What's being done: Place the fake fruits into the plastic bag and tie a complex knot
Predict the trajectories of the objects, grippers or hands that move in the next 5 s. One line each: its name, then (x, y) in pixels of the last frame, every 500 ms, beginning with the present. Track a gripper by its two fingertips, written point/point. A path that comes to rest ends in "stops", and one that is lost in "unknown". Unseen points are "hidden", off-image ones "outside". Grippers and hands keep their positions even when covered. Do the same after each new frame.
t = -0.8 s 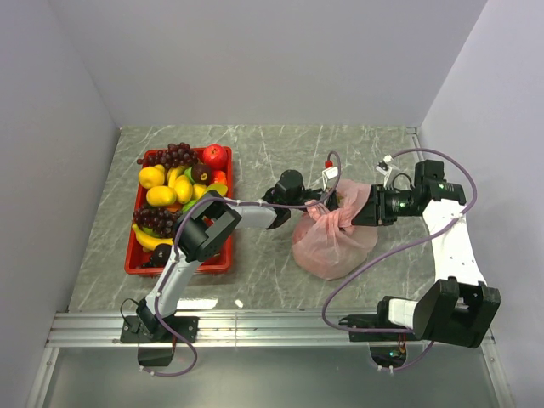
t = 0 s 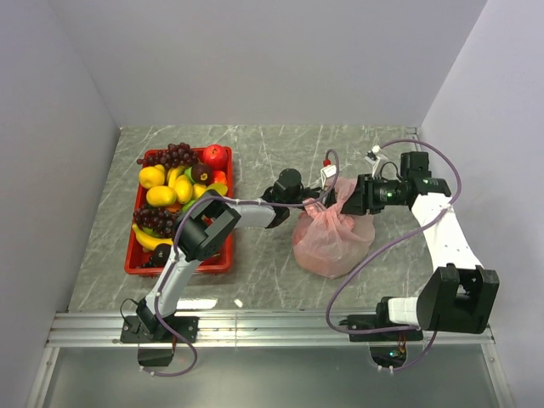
pink plastic bag of fruit: (333, 231) (335, 231) (335, 231) (336, 231) (336, 231) (336, 231) (334, 228) (332, 225) (334, 217) (337, 202) (328, 210)
robot's left gripper: (352, 228)/(352, 228) (354, 228)/(354, 228) (354, 228)/(354, 228) (353, 228)/(354, 228) (321, 204)/(324, 205) (301, 191)/(306, 199) (318, 215)/(321, 218) (291, 196)/(291, 196) (277, 193)/(277, 193) (281, 173)/(281, 173) (269, 185)/(269, 185)
robot's right gripper: (340, 210)/(346, 209) (348, 223)/(354, 222) (350, 221)/(353, 221) (350, 221)/(350, 221) (351, 223)/(351, 223) (353, 224)/(353, 224) (353, 224)/(353, 224) (370, 219)/(370, 219) (390, 231)/(390, 231) (397, 213)/(397, 213) (384, 218)/(384, 218)

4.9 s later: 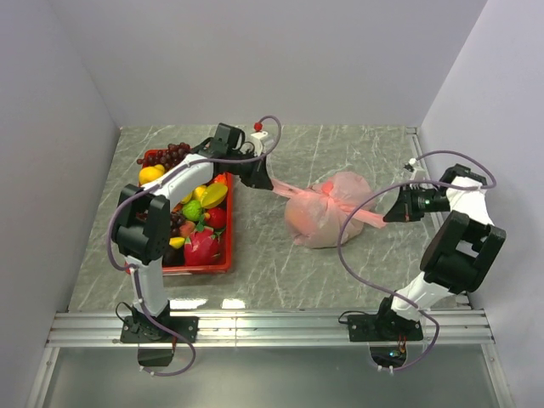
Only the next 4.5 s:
pink plastic bag of fruit: (328, 210) (330, 211) (331, 212) (331, 210) (331, 204) (331, 203) (323, 201) (310, 199) stops
robot's left gripper: (271, 186)/(271, 186) (259, 182)/(263, 186) (264, 168)/(272, 189) (286, 169)/(284, 198) (291, 184)/(291, 184) (291, 185)/(291, 185) (271, 171)/(271, 171) (246, 173)/(268, 173) (216, 137)/(243, 144) unknown
robot's right gripper: (386, 220)/(386, 220) (389, 213)/(393, 211) (374, 212)/(390, 197) (372, 223)/(381, 208) (374, 214)/(374, 214) (375, 208)/(375, 208) (350, 212)/(350, 212) (339, 215)/(356, 217) (338, 186)/(358, 174) unknown

